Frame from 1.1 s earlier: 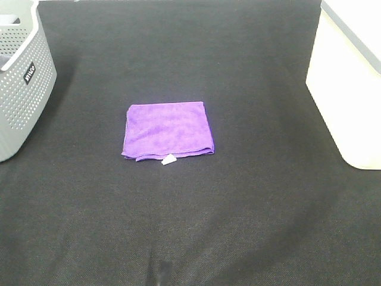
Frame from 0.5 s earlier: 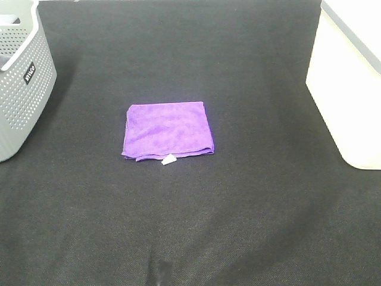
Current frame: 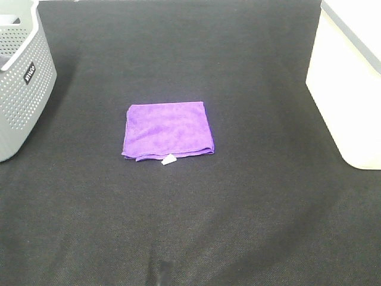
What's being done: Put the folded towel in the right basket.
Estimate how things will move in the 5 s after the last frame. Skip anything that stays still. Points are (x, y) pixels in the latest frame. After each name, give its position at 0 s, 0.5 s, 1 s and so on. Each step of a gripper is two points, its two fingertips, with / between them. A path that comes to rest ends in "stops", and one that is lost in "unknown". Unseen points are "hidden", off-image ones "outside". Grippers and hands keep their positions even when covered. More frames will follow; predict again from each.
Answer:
black robot gripper: outside outside outside outside outside outside outside outside outside (184, 117)/(220, 128) (174, 121)/(202, 127)

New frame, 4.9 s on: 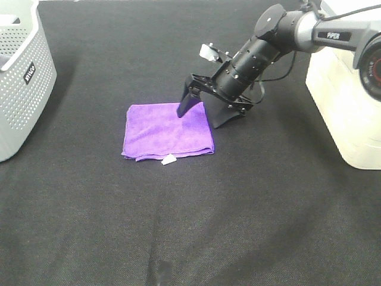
purple folded towel: (168, 130) (161, 127) (208, 41) hidden hidden hidden hidden hidden hidden hidden hidden
black robot gripper: (180, 116)/(215, 127) (164, 127)/(174, 122) (207, 28)/(215, 26) outside outside outside outside outside outside outside outside

